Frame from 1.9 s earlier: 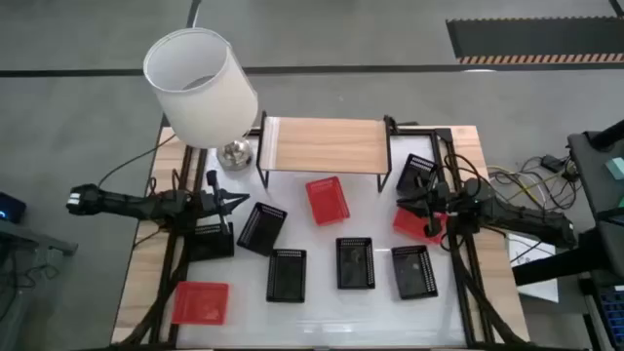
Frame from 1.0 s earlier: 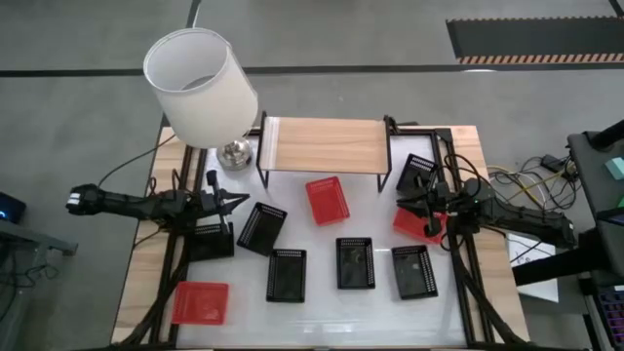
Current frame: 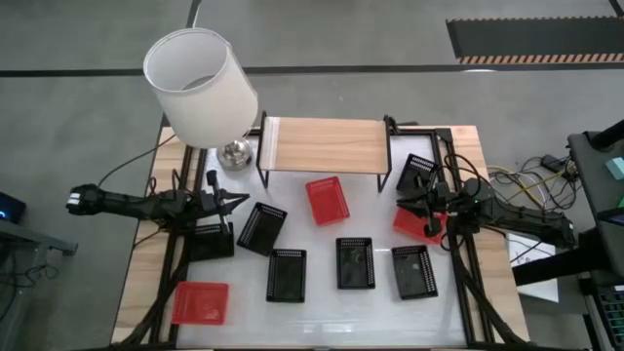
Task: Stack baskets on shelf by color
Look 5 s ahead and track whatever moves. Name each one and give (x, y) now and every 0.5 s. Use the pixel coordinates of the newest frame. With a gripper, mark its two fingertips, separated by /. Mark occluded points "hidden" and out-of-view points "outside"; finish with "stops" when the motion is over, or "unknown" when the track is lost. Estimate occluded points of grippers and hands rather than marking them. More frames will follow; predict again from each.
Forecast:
robot's left gripper: (250, 197)/(250, 197) (250, 197)/(250, 197) (229, 180)/(229, 180) (228, 179)/(228, 179) (218, 179)/(218, 179) (193, 168)/(193, 168) stops
robot's right gripper: (391, 206)/(390, 205) (390, 203)/(390, 201) (394, 190)/(393, 188) (388, 190)/(388, 189) (381, 202)/(380, 200) (361, 213)/(361, 211) (332, 226)/(332, 224) (328, 224)/(328, 220) (330, 228)/(329, 214) (330, 226)/(329, 215) (328, 221)/(328, 220)

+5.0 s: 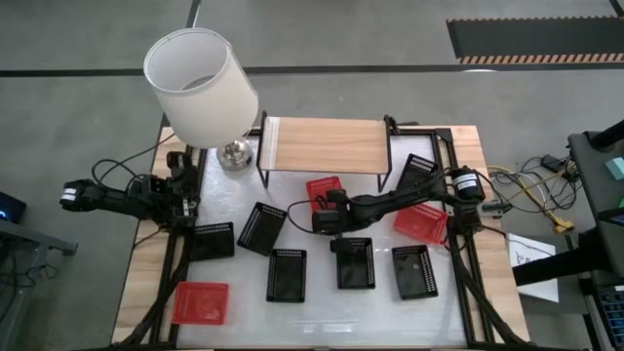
red plastic basket: (327, 200) (321, 202) (315, 186) (312, 156) (315, 146) (315, 142) (314, 143) (310, 143) (304, 142) (300, 141) (298, 141)
robot's right gripper: (328, 221)/(328, 220) (322, 227)/(322, 227) (311, 212)/(311, 212) (310, 163)/(310, 163) (310, 161)/(310, 161) (311, 164)/(311, 161) (309, 159)/(310, 152) (345, 140)/(345, 140) (322, 140)/(322, 140) (324, 131)/(324, 131) (317, 138)/(317, 138)

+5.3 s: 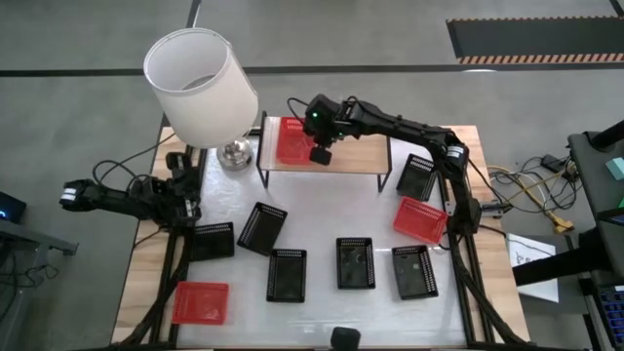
robot's right gripper: (315, 137)/(315, 137) (308, 131)/(308, 131) (313, 160)/(313, 160) (307, 214)/(307, 214) (295, 250)/(295, 250) (299, 228)/(299, 228) (314, 168)/(314, 168) (311, 154)/(311, 154) (307, 154)/(307, 154) (305, 156)/(305, 156) (297, 214)/(297, 214)

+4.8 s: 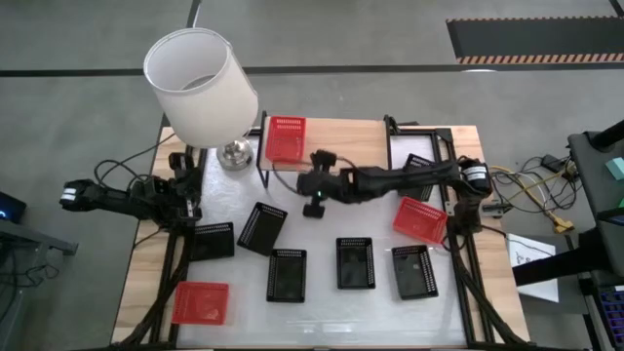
black plastic basket: (287, 276) (287, 276) (287, 276) (287, 276) (286, 275) (290, 266) (302, 238) (316, 191) (326, 157) (329, 143) (329, 139)
robot's right gripper: (302, 182)/(302, 182) (294, 246)/(294, 245) (285, 286)/(285, 271) (282, 304)/(282, 289) (282, 301)/(282, 293) (288, 296)/(288, 295) (306, 261)/(306, 261) (316, 210)/(316, 210) (324, 177)/(324, 177) (326, 160)/(326, 160) (325, 160)/(325, 159)

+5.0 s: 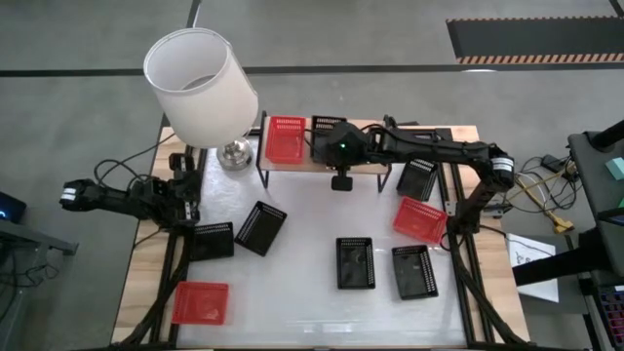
robot's right gripper: (325, 159)/(325, 159) (323, 161)/(323, 161) (323, 161)/(323, 161) (324, 158)/(324, 158) (324, 160)/(324, 160) (324, 162)/(324, 159) (323, 165)/(324, 157) (321, 176)/(321, 169) (327, 226)/(327, 220) (345, 270)/(346, 258) (349, 299)/(350, 286)

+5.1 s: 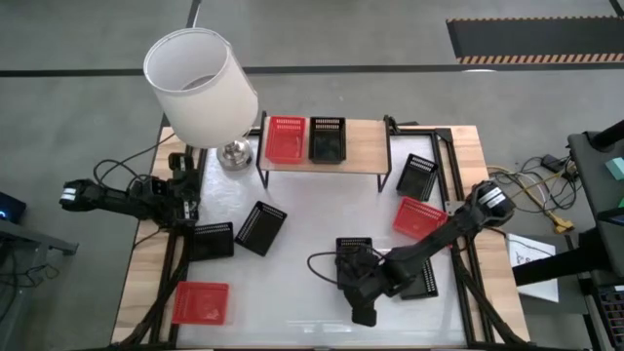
black plastic basket: (355, 263) (355, 263) (353, 266) (342, 261) (319, 214) (338, 178) (357, 142) (369, 130) (370, 136) (369, 139) (371, 141)
robot's right gripper: (352, 301)/(353, 289) (357, 296)/(357, 286) (356, 291)/(356, 291) (343, 293)/(343, 293) (325, 240)/(325, 240) (340, 173)/(340, 173) (361, 155)/(361, 155) (371, 155)/(371, 155) (368, 159)/(368, 159) (370, 164)/(370, 164) (371, 165)/(371, 164)

